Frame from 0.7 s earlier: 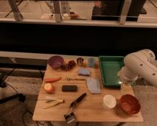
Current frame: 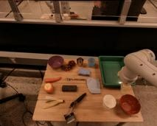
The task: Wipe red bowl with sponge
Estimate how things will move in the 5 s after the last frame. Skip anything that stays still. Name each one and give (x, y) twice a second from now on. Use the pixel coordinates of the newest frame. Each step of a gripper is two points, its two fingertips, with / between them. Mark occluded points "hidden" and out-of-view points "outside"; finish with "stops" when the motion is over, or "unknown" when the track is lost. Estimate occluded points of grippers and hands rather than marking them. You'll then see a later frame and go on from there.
robot's right gripper: (123, 93)/(118, 74) (123, 92)/(118, 74) (123, 92)/(118, 74) (123, 92)/(118, 74) (119, 94)/(114, 76) (114, 96)/(109, 78) (108, 97)/(102, 79) (105, 97)/(97, 79) (103, 95)/(95, 78) (100, 93)/(92, 77) (98, 91)/(89, 75)

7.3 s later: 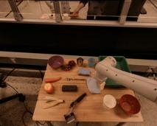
robot's right gripper: (100, 88)/(91, 75) (101, 88)/(92, 74) (95, 84)/(89, 71) (92, 82)/(86, 69) (86, 79)/(82, 66) (86, 76)/(82, 64) (86, 77)/(84, 65) (85, 76)/(83, 65) (87, 78)/(84, 66) (85, 77)/(83, 68) (87, 74)/(86, 71)

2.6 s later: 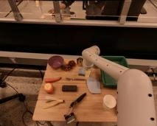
robot's right gripper: (86, 77)/(83, 64) (86, 77)/(84, 65) (84, 76)/(82, 65) (86, 77)/(84, 66) (86, 77)/(84, 68) (87, 74)/(86, 71) (86, 73)/(86, 72) (87, 73)/(87, 72) (87, 73)/(87, 72) stops

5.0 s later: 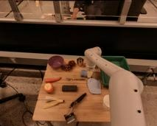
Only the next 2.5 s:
robot's right gripper: (88, 73)/(88, 73) (88, 74)/(88, 73) (89, 74)/(89, 73) (89, 74)/(89, 73) (87, 71)/(87, 70) (91, 71)/(90, 70)

